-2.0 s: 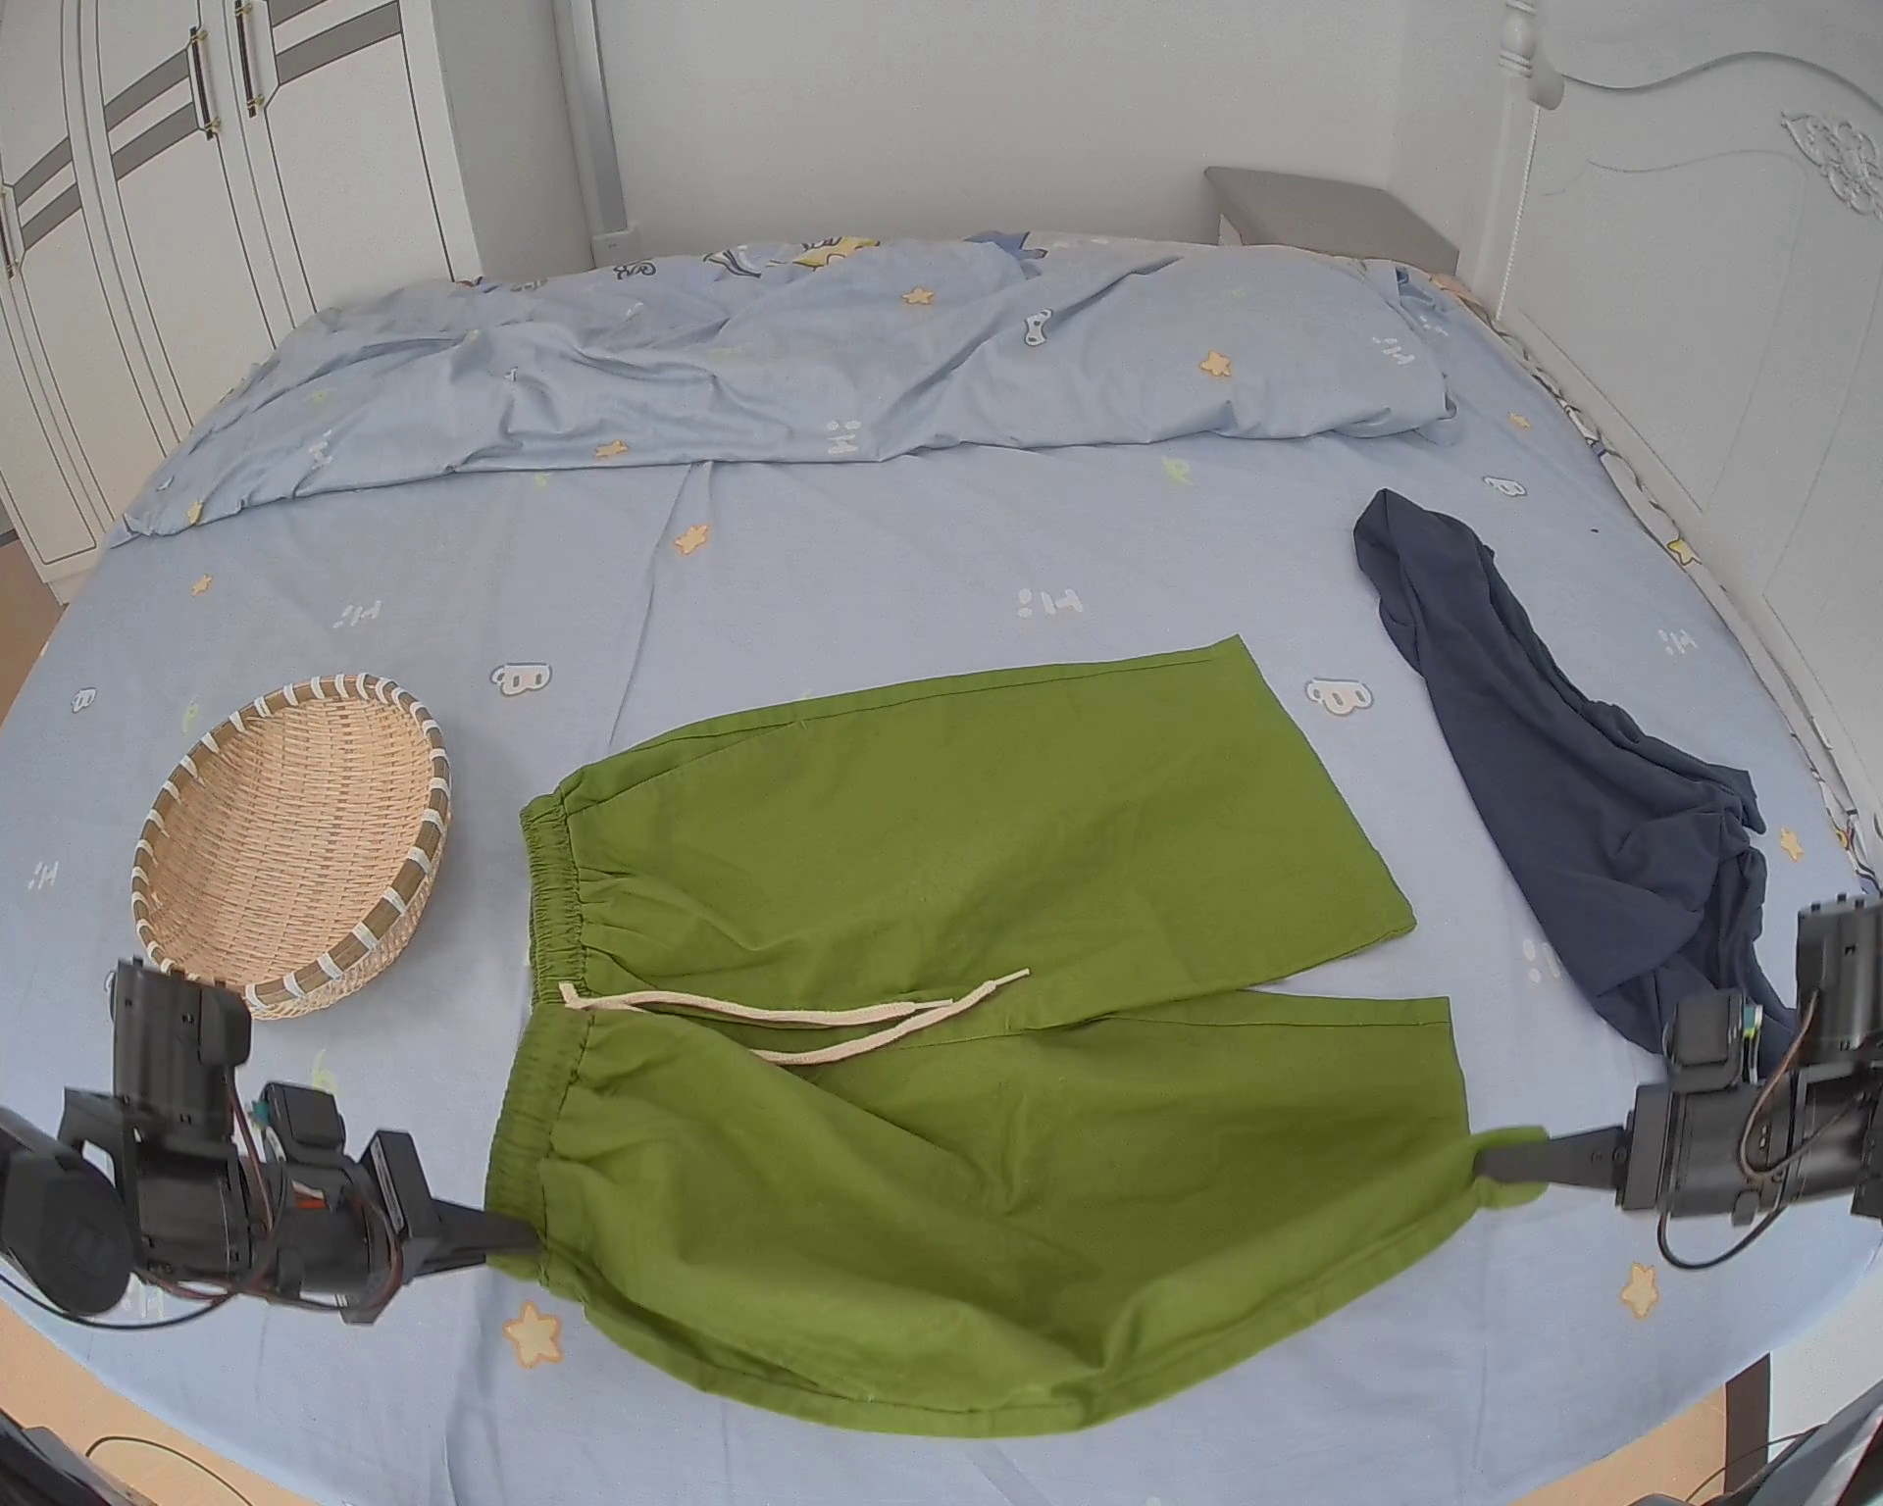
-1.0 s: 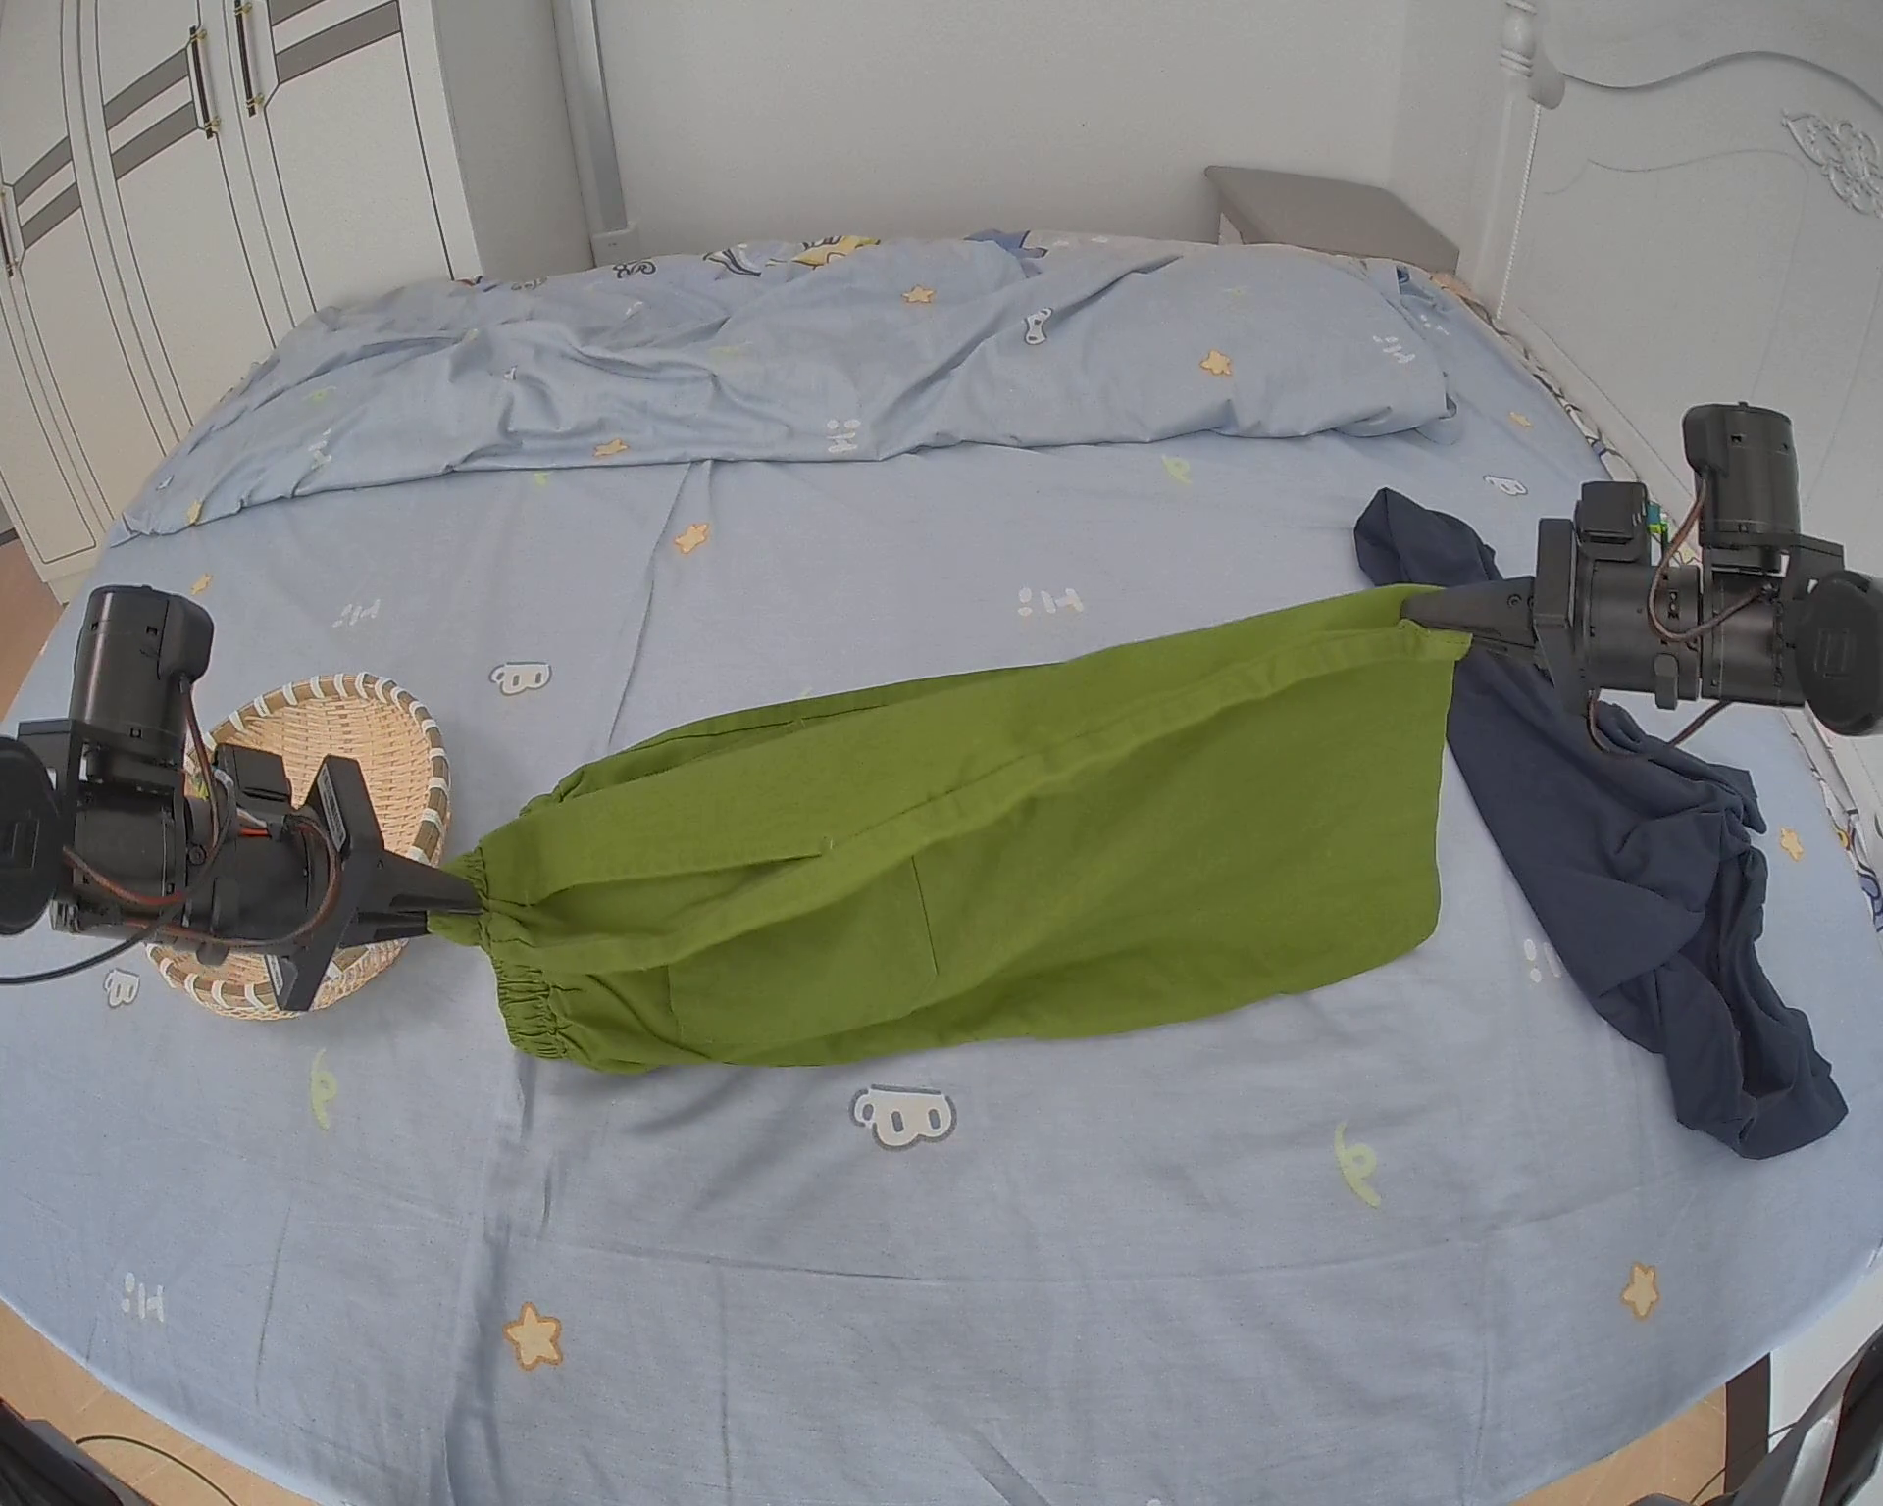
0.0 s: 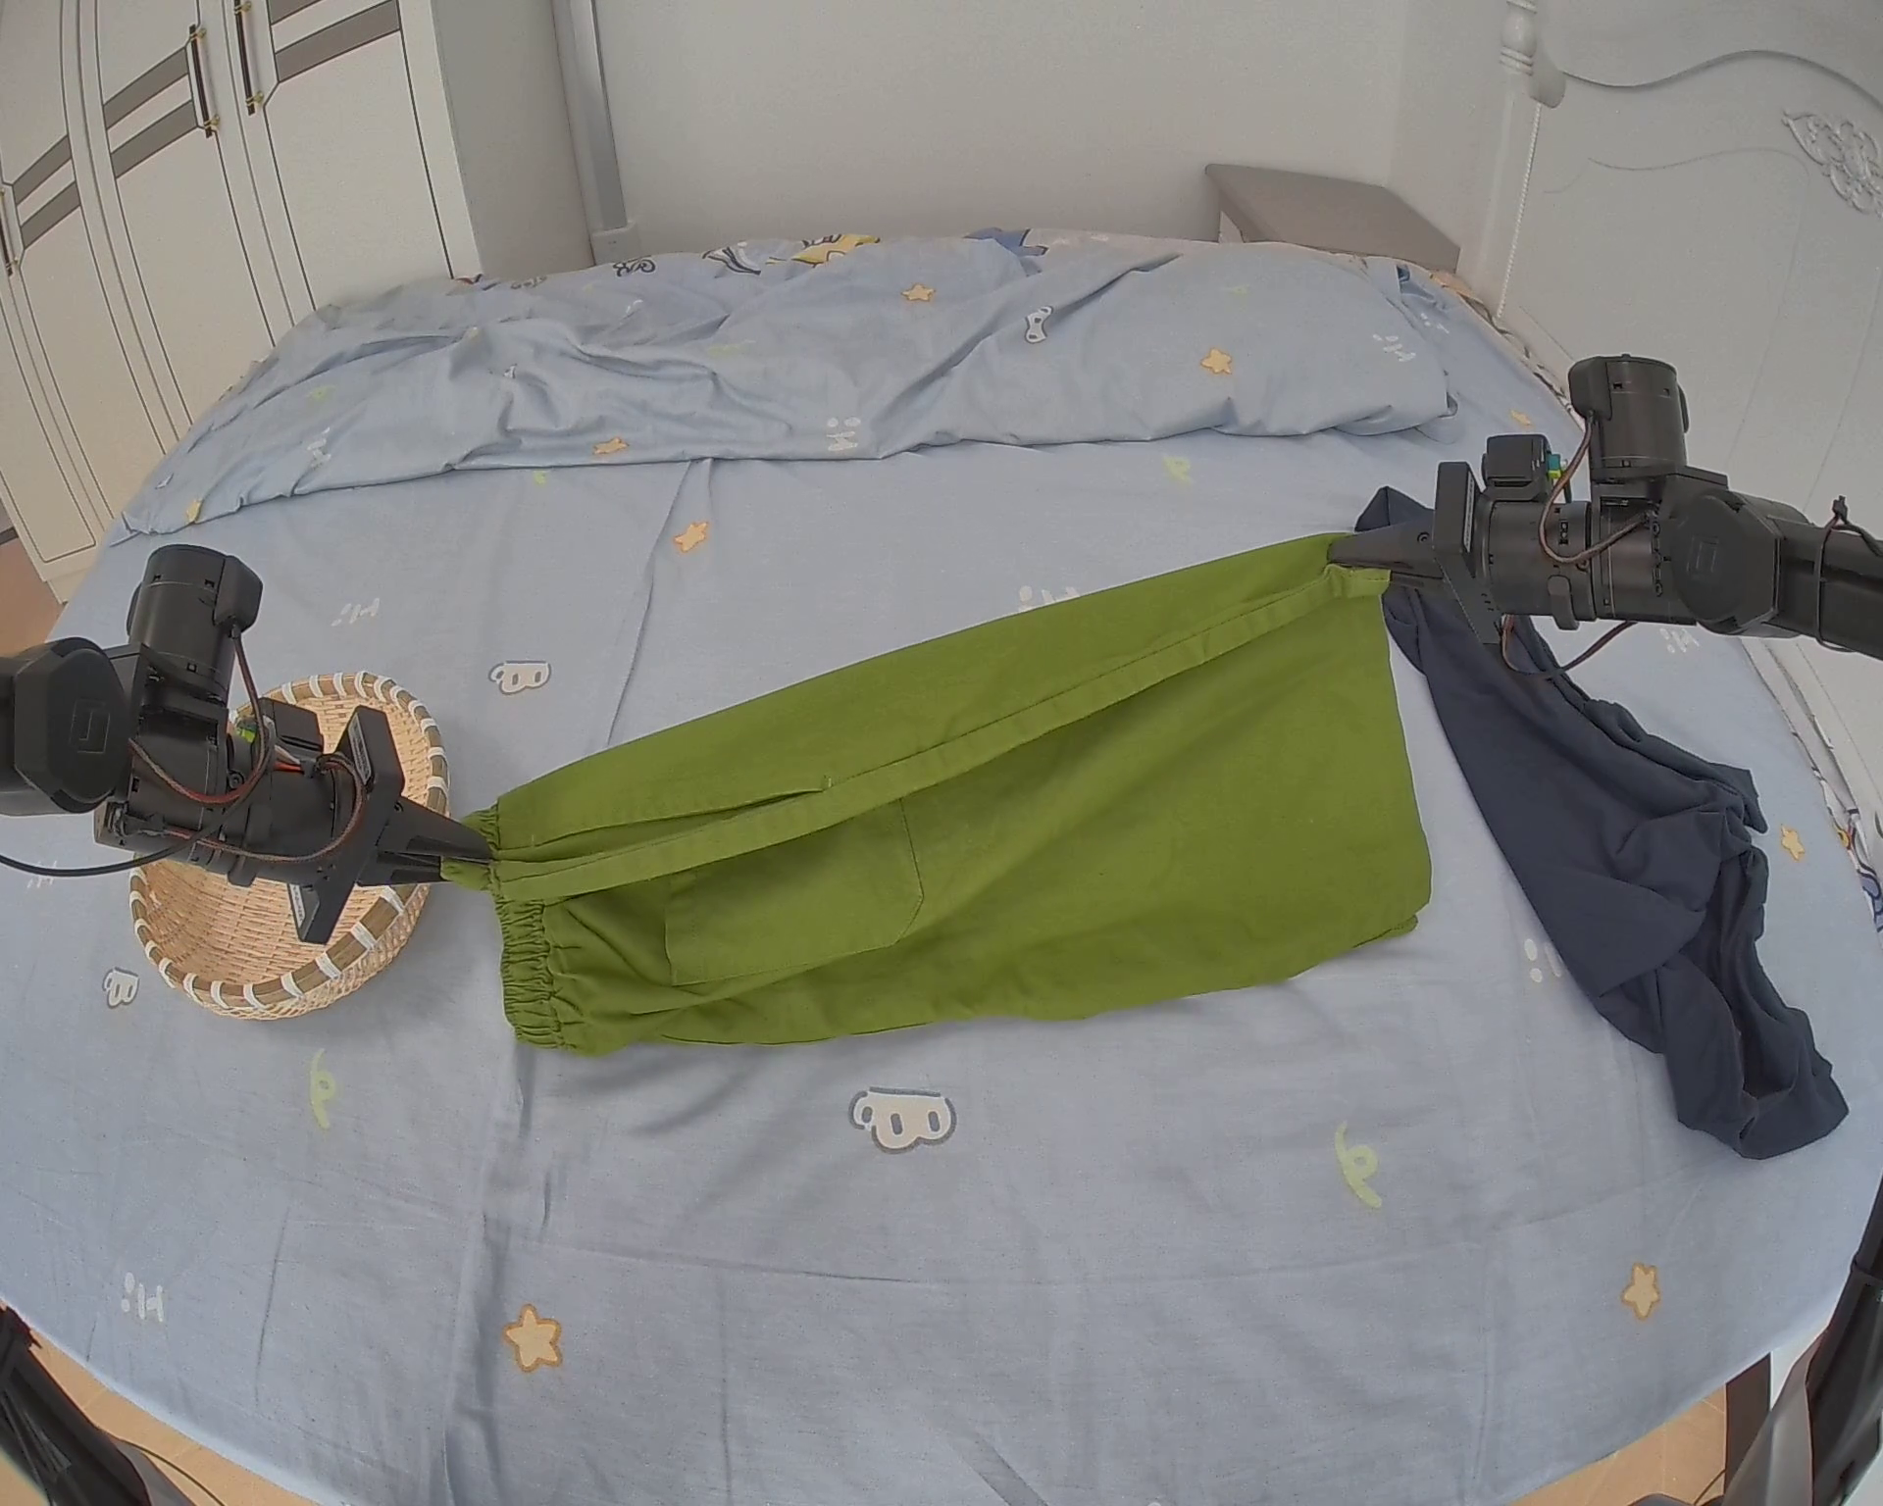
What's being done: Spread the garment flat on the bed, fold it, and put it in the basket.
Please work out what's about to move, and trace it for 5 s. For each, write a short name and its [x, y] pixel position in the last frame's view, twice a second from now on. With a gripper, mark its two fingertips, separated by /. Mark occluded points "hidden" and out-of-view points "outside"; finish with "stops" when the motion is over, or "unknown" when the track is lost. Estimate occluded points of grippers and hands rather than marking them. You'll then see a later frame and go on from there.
robot's left gripper: [466, 852]/[473, 841] [489, 850]/[496, 839] [502, 856]/[510, 844] [490, 884]/[567, 773] [606, 814]/[683, 702] [630, 731]/[692, 622] [613, 729]/[674, 614] [542, 875]/[614, 772] [484, 907]/[556, 823] [505, 905]/[579, 830] [536, 897]/[610, 827]
robot's right gripper: [1335, 557]/[1340, 563] [1311, 572]/[1316, 577] [1297, 598]/[1302, 604] [1257, 584]/[1320, 653] [1273, 624]/[1336, 694] [1310, 662]/[1373, 733] [1271, 755]/[1334, 813] [1274, 778]/[1337, 834] [1271, 781]/[1333, 837] stops

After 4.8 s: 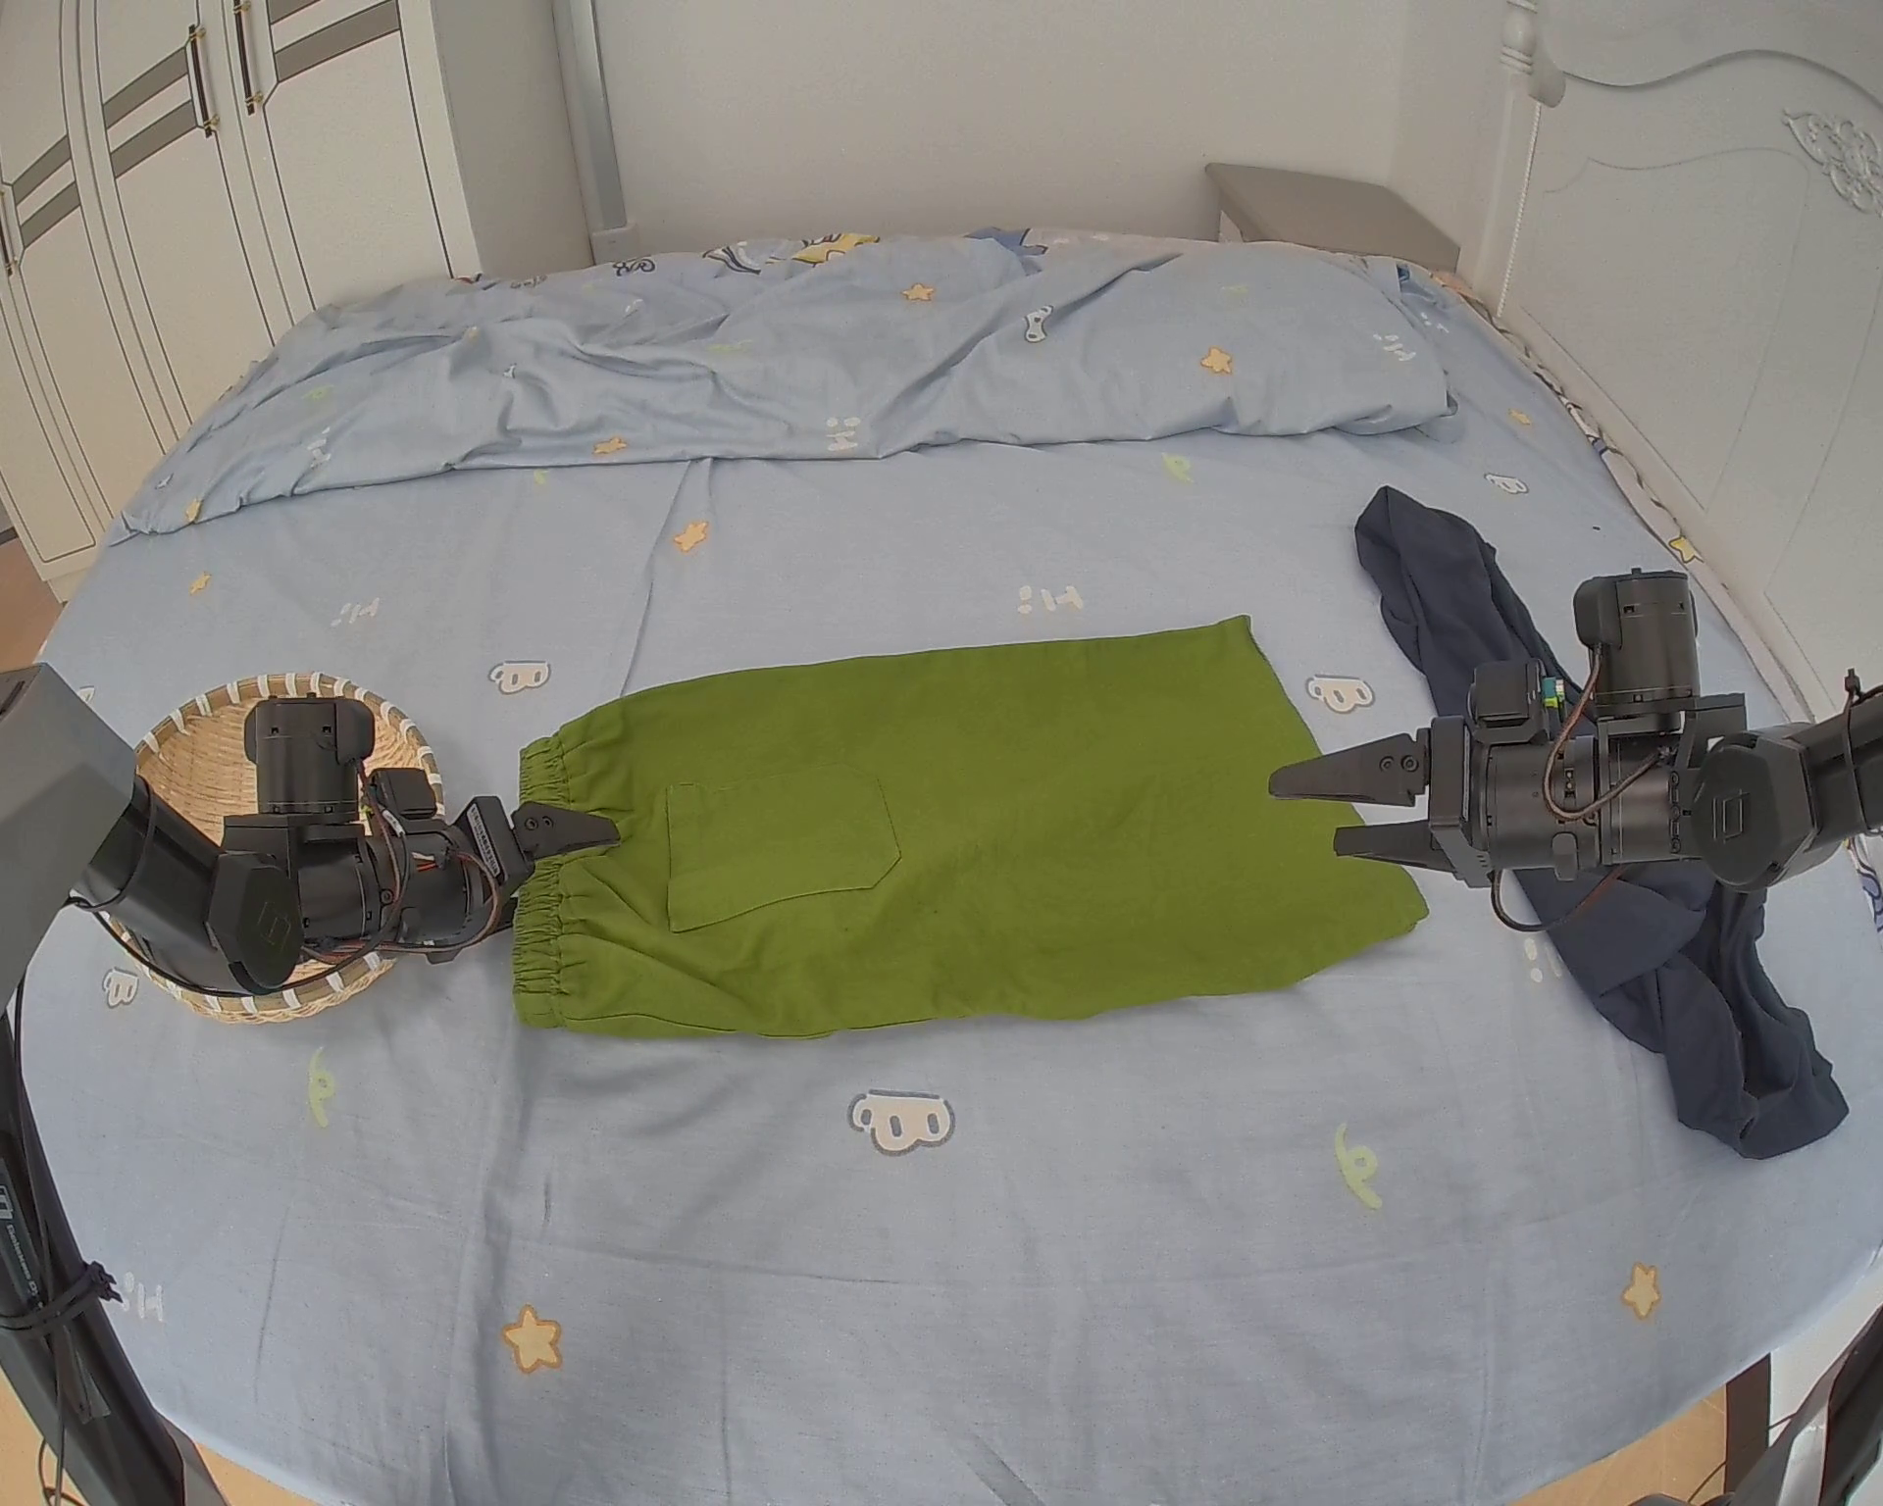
green shorts: [956, 835] [953, 835] [945, 832] [937, 829] [933, 828] [933, 830] [933, 833] [933, 837] [935, 838] [951, 899] [975, 1015]
robot's left gripper: [528, 898]/[603, 827] [566, 857]/[577, 847] [558, 846]/[569, 834] [543, 818]/[555, 806] [544, 819]/[555, 807] [546, 823]/[557, 812] [546, 824]/[558, 813] [546, 824]/[558, 813] [547, 827]/[559, 816] [540, 884]/[552, 871] [515, 962]/[528, 951]
robot's right gripper: [1266, 789]/[1328, 843] [1265, 792]/[1326, 845] [1265, 785]/[1327, 838] [1294, 746]/[1354, 799] [1310, 726]/[1373, 760] [1277, 791]/[1340, 819] [1233, 832]/[1297, 856] [1241, 834]/[1288, 869] [1286, 842]/[1290, 845] [1331, 839]/[1336, 843] [1392, 989]/[1396, 993]

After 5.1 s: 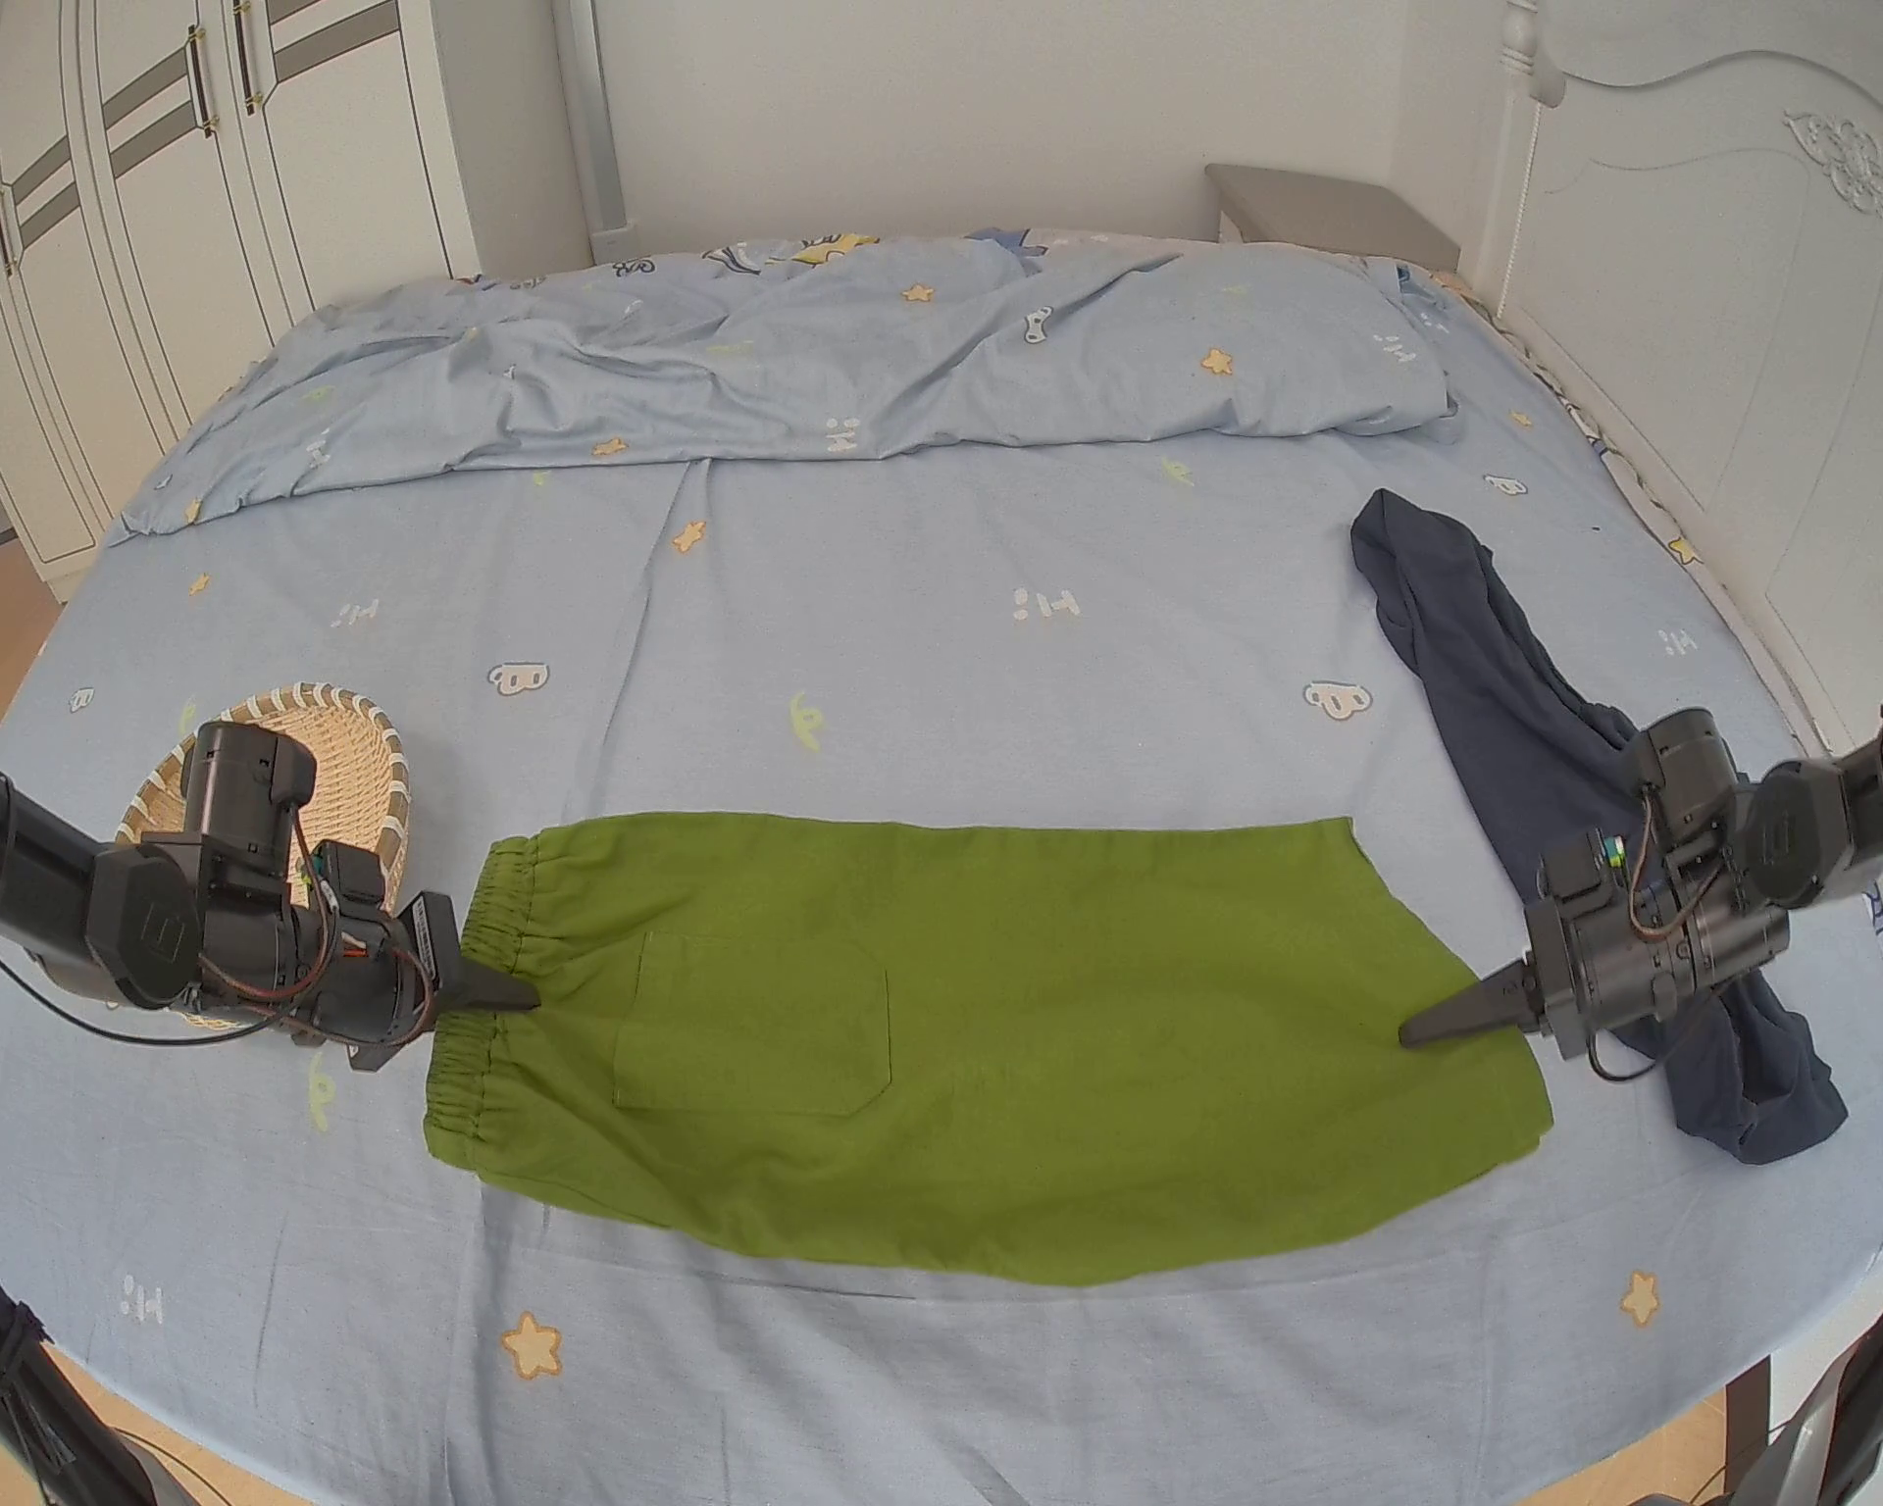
green shorts: [980, 1038] [973, 1187] [910, 1237] [809, 1221] [823, 1209] [866, 1199] [905, 1207] [943, 1228] [967, 1242] stops
robot's left gripper: [511, 998]/[525, 987] [480, 1198]/[495, 1191] [450, 1198]/[465, 1193] [332, 1114]/[347, 1111] [310, 1015]/[330, 1017] [586, 979]/[616, 978] [903, 1099]/[942, 1097] [1039, 1168]/[1078, 1165] [1077, 1143]/[1318, 1088] [931, 1090]/[1104, 988] [672, 1163]/[781, 1120]
robot's right gripper: [1399, 1031]/[1403, 1035] [1404, 1235]/[1407, 1235] [1389, 1267]/[1425, 1263] [1429, 1088]/[1473, 1099] [1445, 935]/[1492, 952] [1450, 929]/[1497, 946] [1451, 927]/[1498, 945] [1449, 932]/[1497, 950] [1450, 932]/[1497, 950] [1447, 937]/[1495, 954] [1417, 1012]/[1460, 1002]

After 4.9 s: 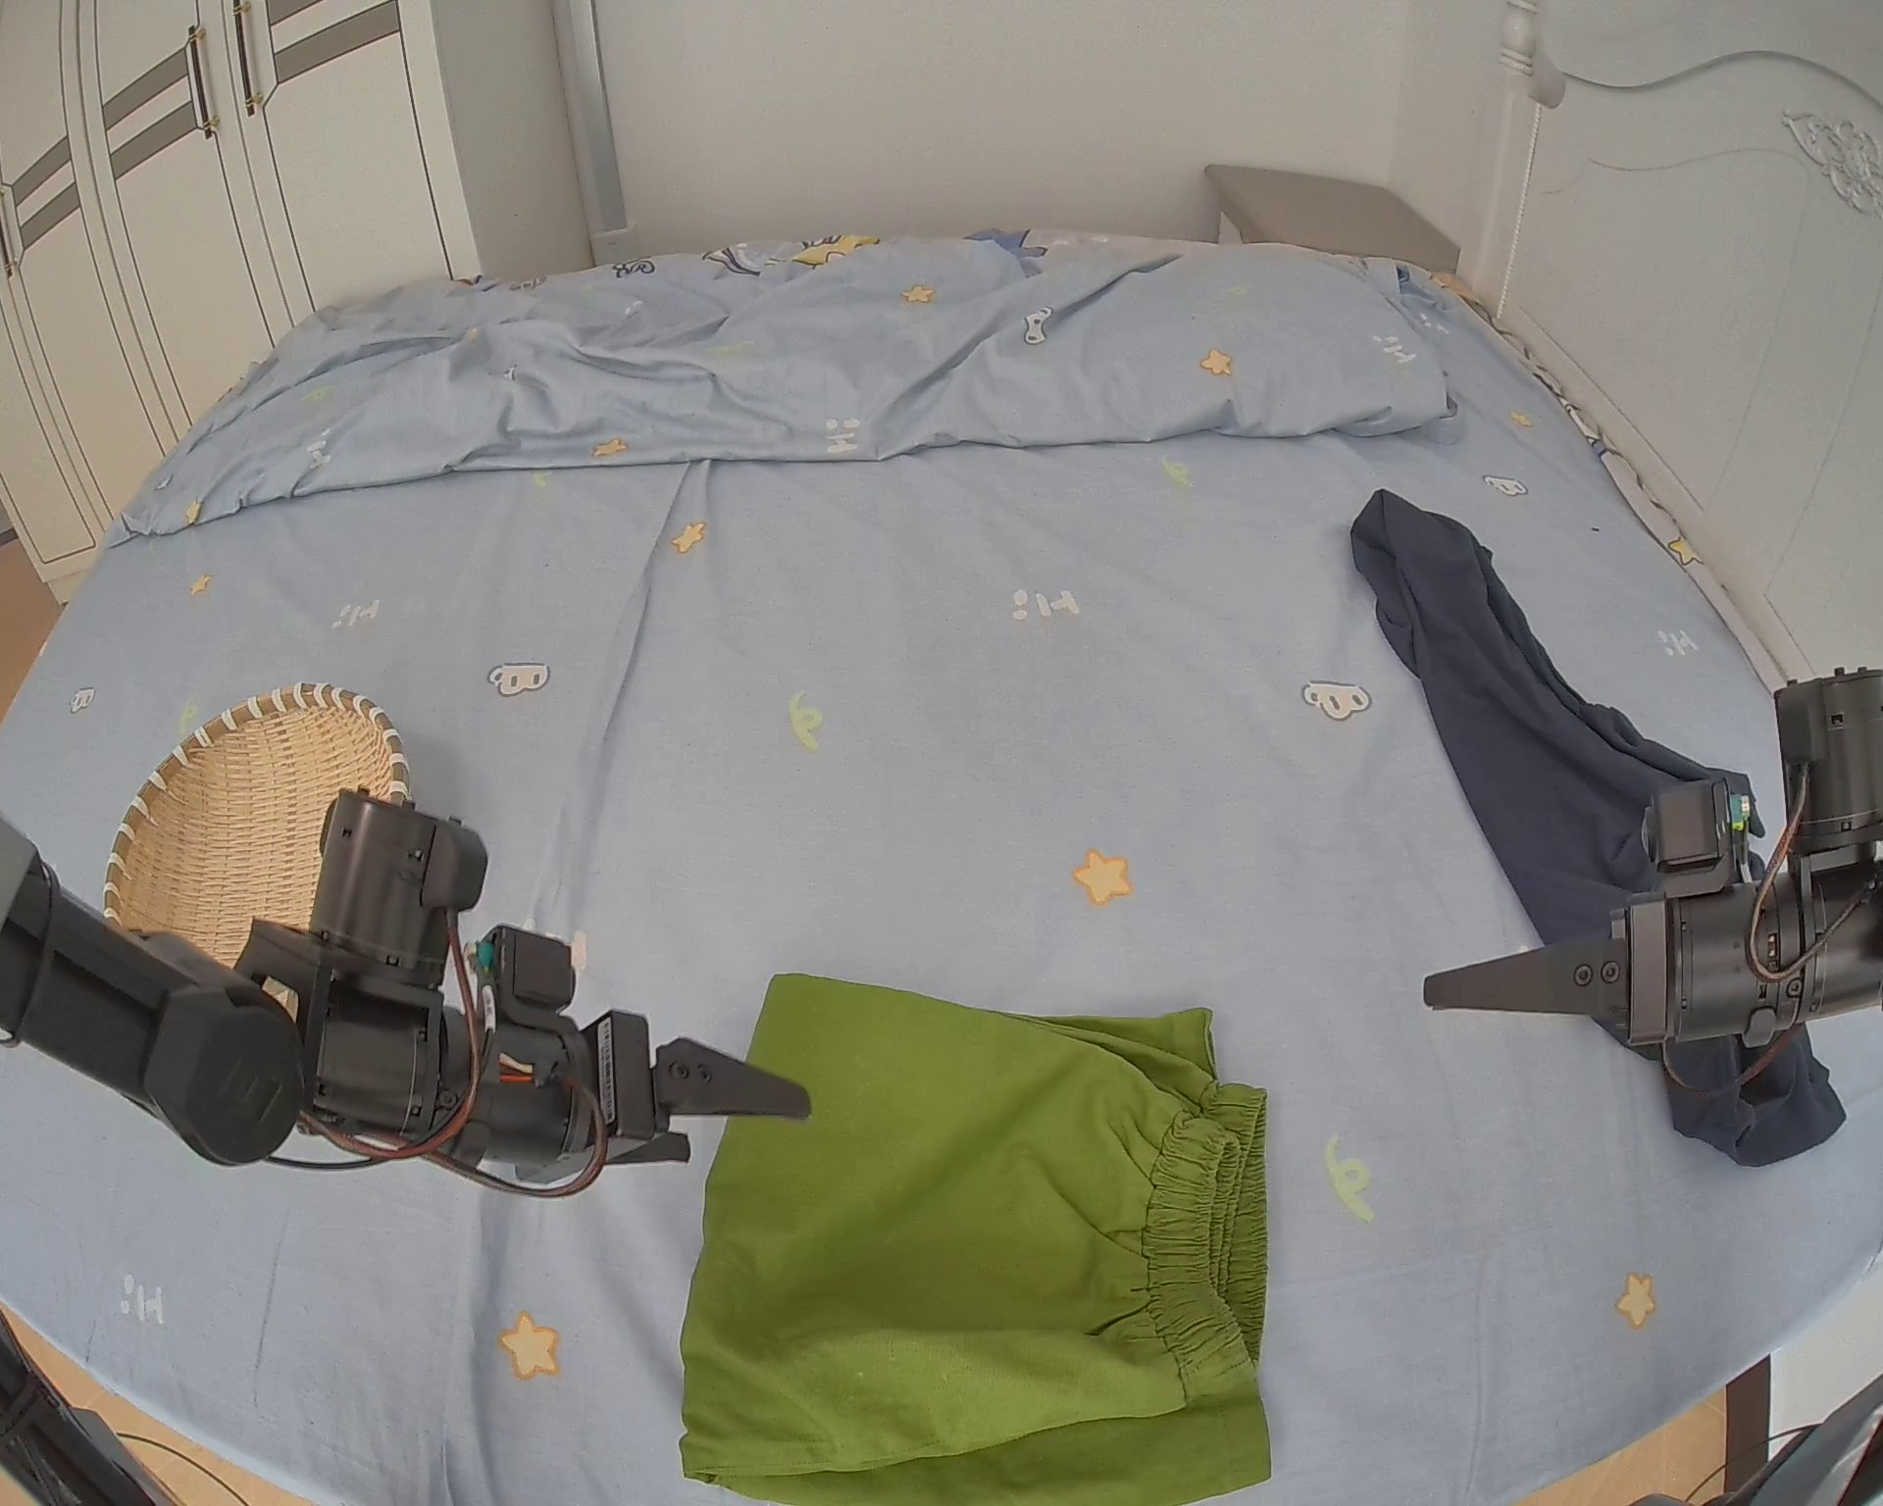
green shorts: [971, 1244] [971, 1244] [971, 1244] [949, 1231] [913, 1208] [873, 1184] [830, 1132] [821, 1121] [776, 1043] [743, 888] [584, 734]
wicker basket: [259, 856] [259, 856] [259, 856] [259, 856] [259, 856] [257, 854] [284, 855] [376, 861] [423, 874] stops
robot's left gripper: [684, 1133]/[796, 1088] [719, 1232]/[826, 1198] [791, 1244]/[891, 1223] [847, 1250]/[920, 1241] [827, 1179]/[839, 1174] [778, 1118]/[789, 1111] [740, 1046]/[751, 1037] [740, 1044]/[751, 1035] [729, 975]/[740, 967] [752, 848]/[765, 846] [536, 587]/[548, 584]
robot's right gripper: [1422, 994]/[1466, 991] [1419, 1026]/[1460, 1007] stops

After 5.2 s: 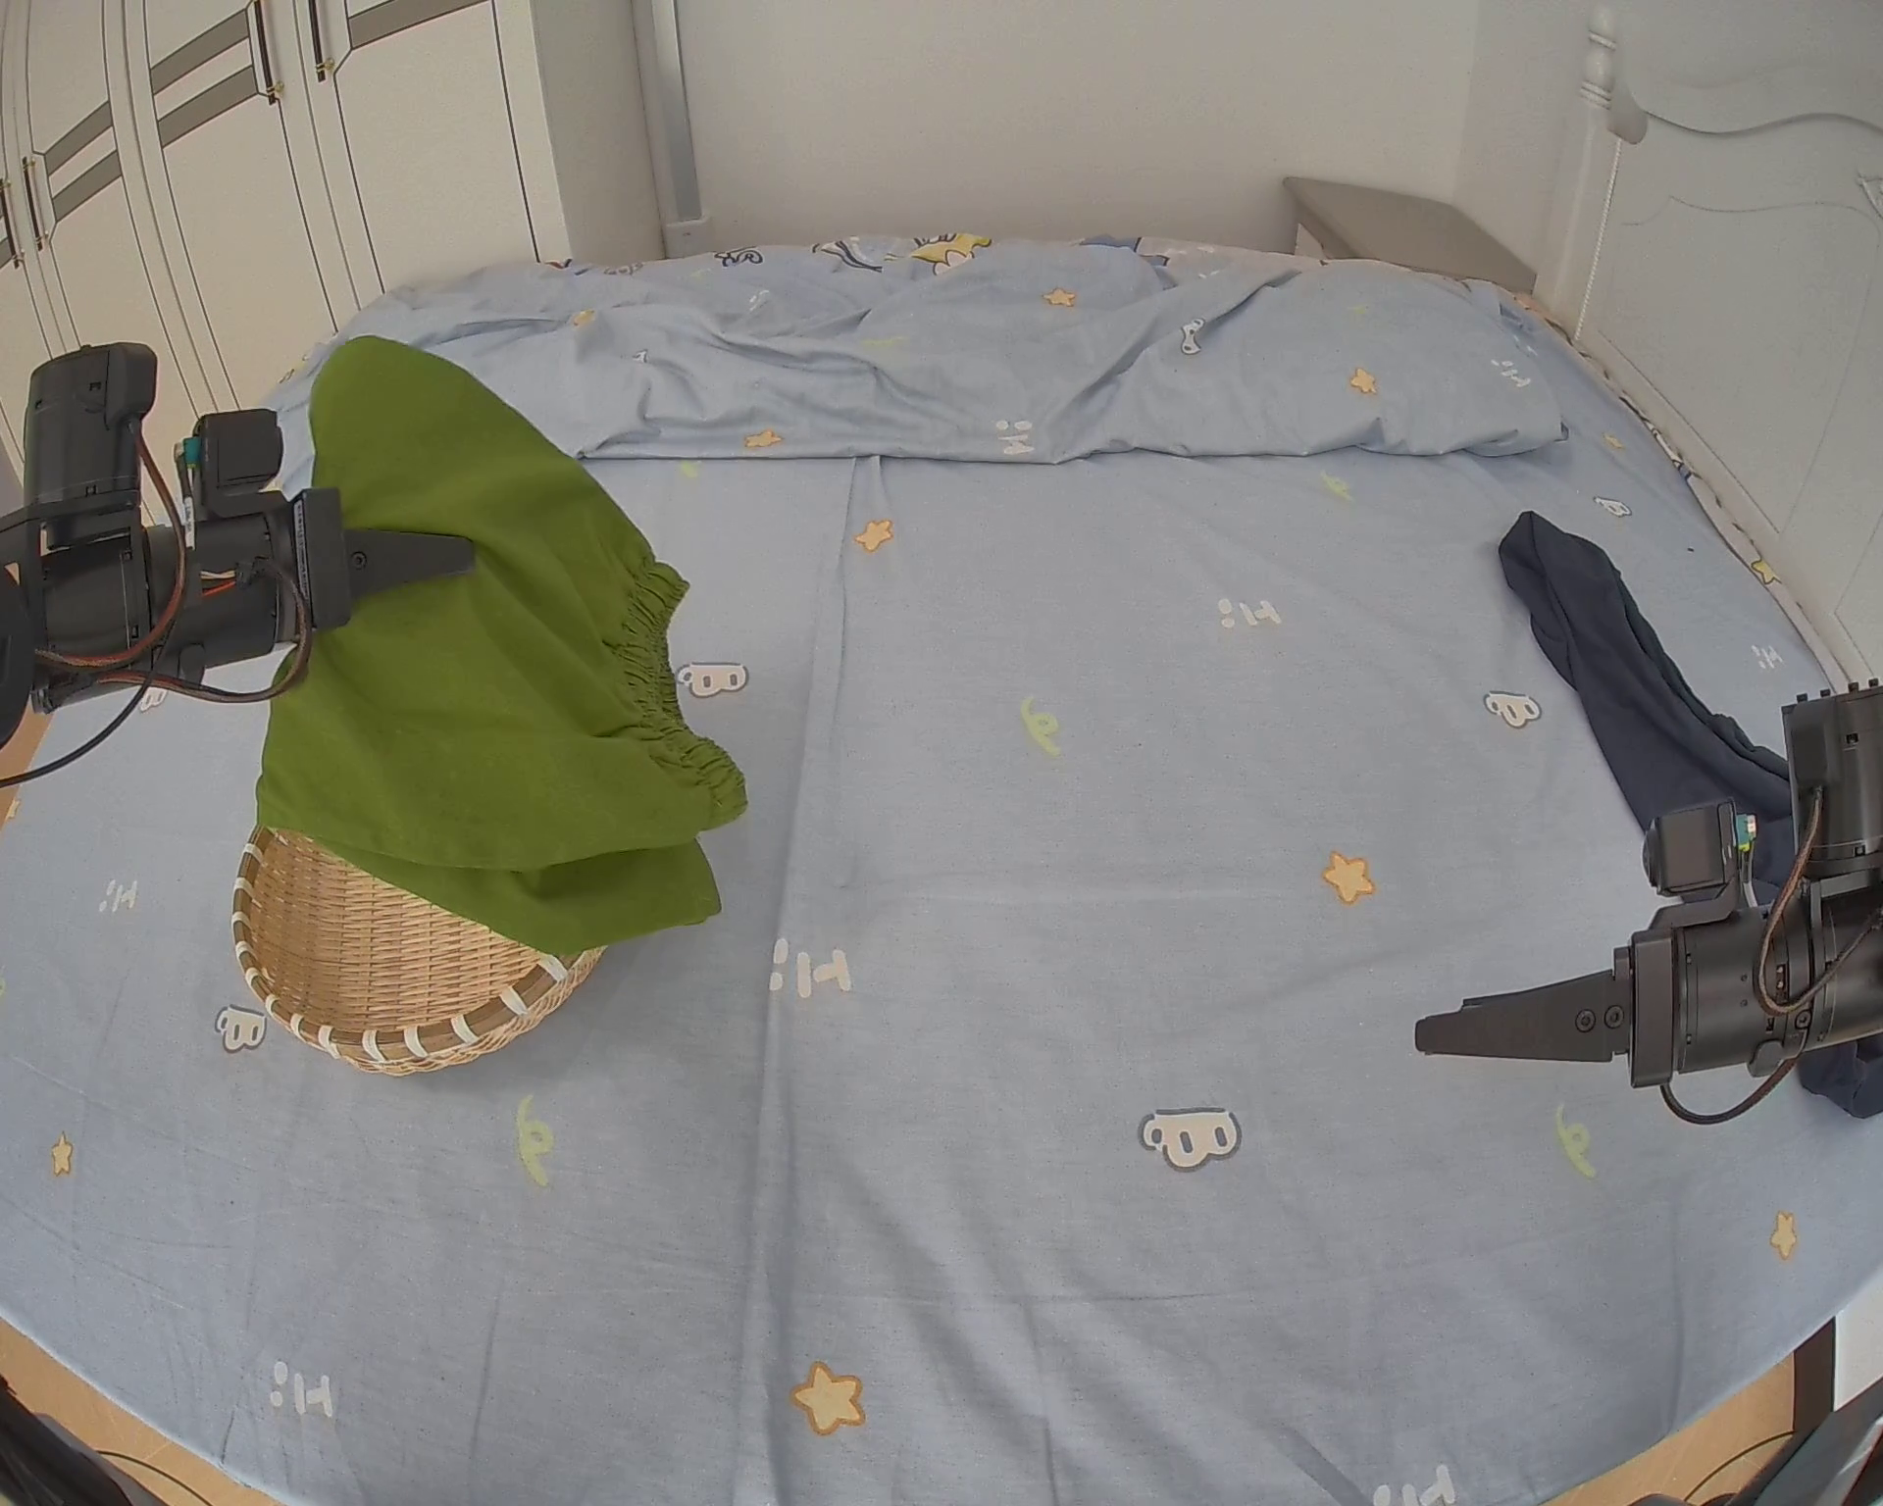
green shorts: [485, 676] [491, 798] [496, 867] stops
robot's left gripper: [449, 541]/[461, 537] [384, 686]/[394, 680] [384, 873]/[396, 867] [296, 853]/[394, 806] [190, 764]/[305, 730] [103, 994]/[222, 1019] [104, 1283]/[211, 1310] [60, 1245]/[192, 1304] [72, 1259]/[197, 1318] [80, 1260]/[210, 1330] [79, 1259]/[209, 1329]
robot's right gripper: [1413, 1039]/[1456, 1017] [1417, 1041]/[1458, 1017] [1410, 1063]/[1450, 1031] [1412, 1063]/[1451, 1030] [1472, 1080]/[1514, 1008] [1651, 1333]/[1694, 1196] [1709, 1354]/[1773, 1262] [1779, 1249]/[1857, 1202] [1782, 1250]/[1878, 1189] [1769, 1265]/[1867, 1198] [1769, 1265]/[1867, 1198]

